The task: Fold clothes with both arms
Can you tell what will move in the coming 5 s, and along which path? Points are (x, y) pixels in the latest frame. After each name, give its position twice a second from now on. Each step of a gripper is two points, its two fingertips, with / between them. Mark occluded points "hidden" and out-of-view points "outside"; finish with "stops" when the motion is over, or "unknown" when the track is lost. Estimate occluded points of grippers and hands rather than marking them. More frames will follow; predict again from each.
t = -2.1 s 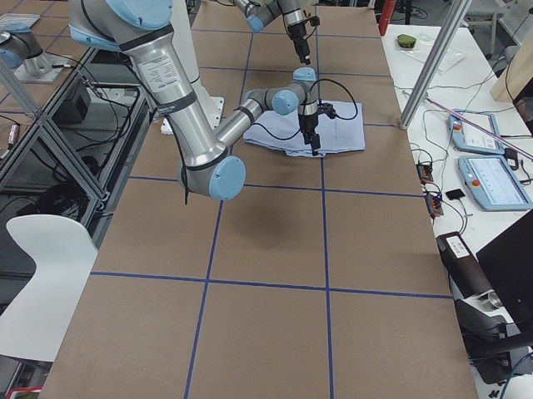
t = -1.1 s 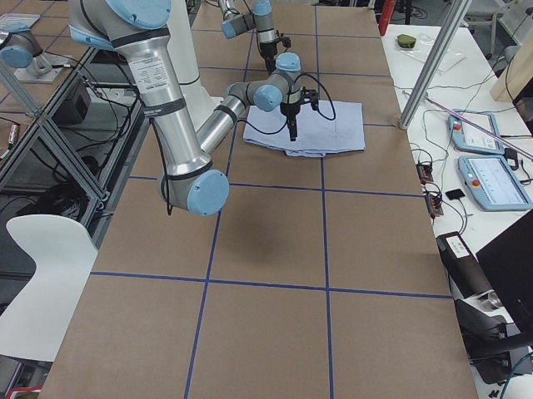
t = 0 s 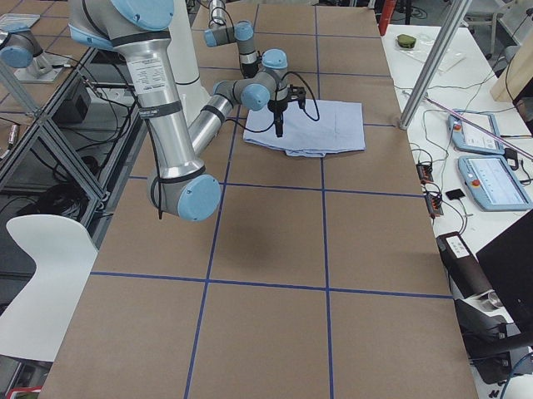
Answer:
robot's right gripper: (278, 120)/(280, 137) (279, 120)/(280, 137) (279, 120)/(280, 137) (277, 118)/(275, 135) (267, 113)/(259, 128) (259, 116)/(249, 129) (258, 123)/(249, 135) (256, 126)/(246, 137) (253, 129)/(243, 140) stops

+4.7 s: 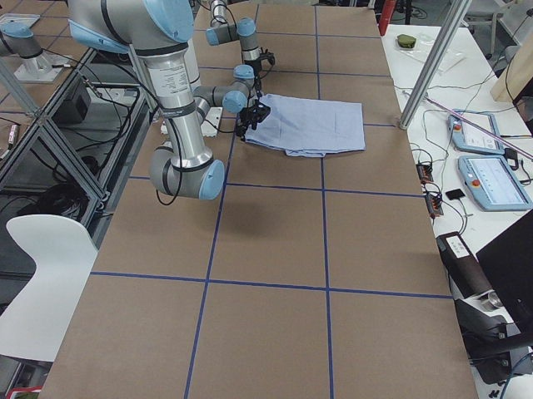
light blue shirt: (306, 126) (306, 126) (306, 126) (306, 126) (306, 126) (306, 126) (307, 125) (307, 124) (304, 123) (291, 121) (278, 119)
robot's left gripper: (259, 97)/(259, 97) (259, 97)/(259, 97) (259, 97)/(259, 97) (259, 97)/(259, 97) (259, 97)/(259, 97) (259, 97)/(259, 97) (259, 97)/(259, 97) (259, 97)/(260, 97) (257, 90)/(257, 90) (243, 80)/(243, 80) (222, 72)/(222, 72)
robot's right gripper: (253, 130)/(243, 141) (253, 131)/(243, 142) (252, 132)/(243, 142) (251, 133)/(242, 143) (251, 134)/(242, 143) (250, 135)/(243, 142) (249, 137)/(248, 138) (252, 132)/(251, 132) (248, 123)/(248, 124) (237, 110)/(237, 110) (219, 100)/(218, 101)

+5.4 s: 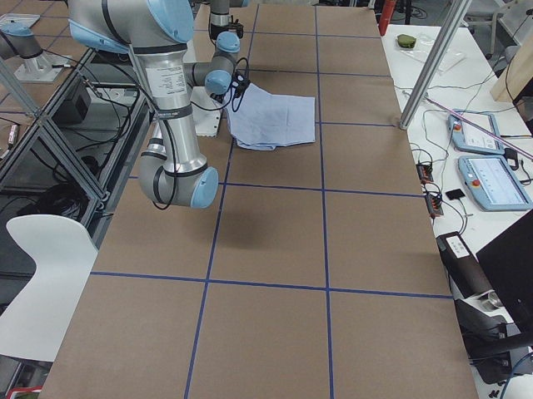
light blue shirt: (268, 118) (272, 119) (277, 120) (281, 120) (284, 121) (287, 121) stops
robot's left gripper: (219, 68)/(219, 69) (235, 65)/(236, 65) (259, 71)/(259, 71) (275, 76)/(275, 76) (285, 80)/(285, 80) (292, 82)/(292, 82) (297, 85)/(297, 85) (299, 87)/(299, 87) (302, 82)/(305, 86) (307, 72)/(311, 78) (311, 66)/(315, 73)
robot's right gripper: (221, 101)/(220, 102) (240, 102)/(240, 103) (261, 104)/(261, 105) (280, 108)/(279, 109) (291, 111)/(290, 112) (300, 116)/(300, 116) (305, 120)/(305, 120) (308, 121)/(308, 122) (316, 114)/(311, 123) (309, 104)/(304, 118) (296, 106)/(296, 120)

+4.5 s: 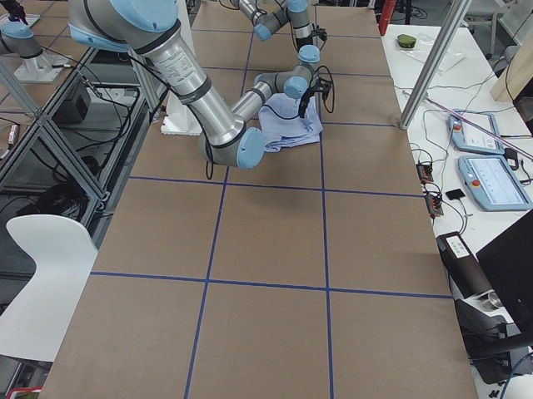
robot's left gripper: (308, 71)/(312, 77) (311, 66)/(315, 73) (310, 63)/(314, 69) (309, 61)/(313, 67) (317, 46)/(318, 53) (327, 14)/(324, 22) outside outside outside outside outside
robot's right gripper: (307, 104)/(302, 118) (296, 107)/(297, 121) (309, 109)/(312, 121) (325, 107)/(329, 118) (347, 112)/(354, 126) (357, 141)/(368, 159) (343, 203)/(355, 228) (319, 236)/(325, 265) (295, 254)/(298, 284) (283, 259)/(283, 290) (277, 258)/(276, 289)

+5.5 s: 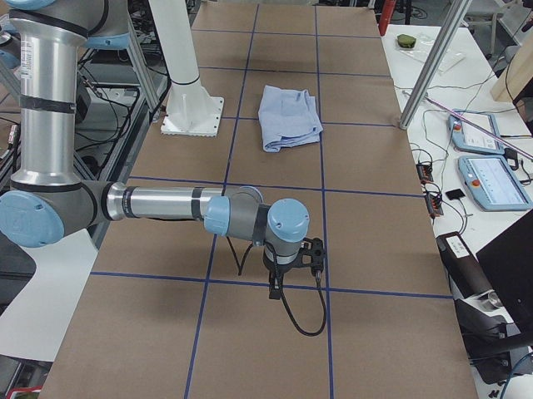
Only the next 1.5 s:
robot's right gripper: (275, 261)/(273, 292) (280, 264)/(278, 295) (282, 258)/(280, 288) (284, 254)/(283, 283)

